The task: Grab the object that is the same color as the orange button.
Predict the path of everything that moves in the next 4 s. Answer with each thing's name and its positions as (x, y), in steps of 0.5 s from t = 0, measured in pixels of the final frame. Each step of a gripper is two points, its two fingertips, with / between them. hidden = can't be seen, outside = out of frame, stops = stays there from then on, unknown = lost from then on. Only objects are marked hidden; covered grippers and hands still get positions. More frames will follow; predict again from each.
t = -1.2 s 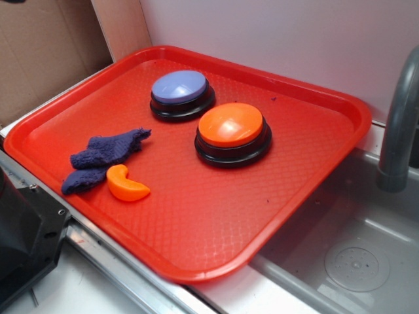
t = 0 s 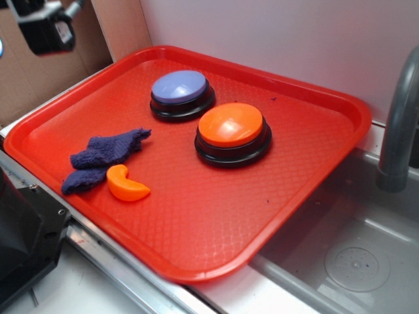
orange toy fruit slice: (125, 185) (125, 185) (125, 185) (125, 185) (125, 185) (126, 186) (122, 182) (112, 158) (104, 118)
robot's right gripper: outside/(57, 53) (34, 117)/(98, 105) (70, 160)/(127, 140) (91, 190)/(145, 169) (95, 191)/(146, 171) (105, 189)/(145, 173) (108, 186)/(135, 176) (96, 148)/(124, 142) (92, 83)/(120, 82)

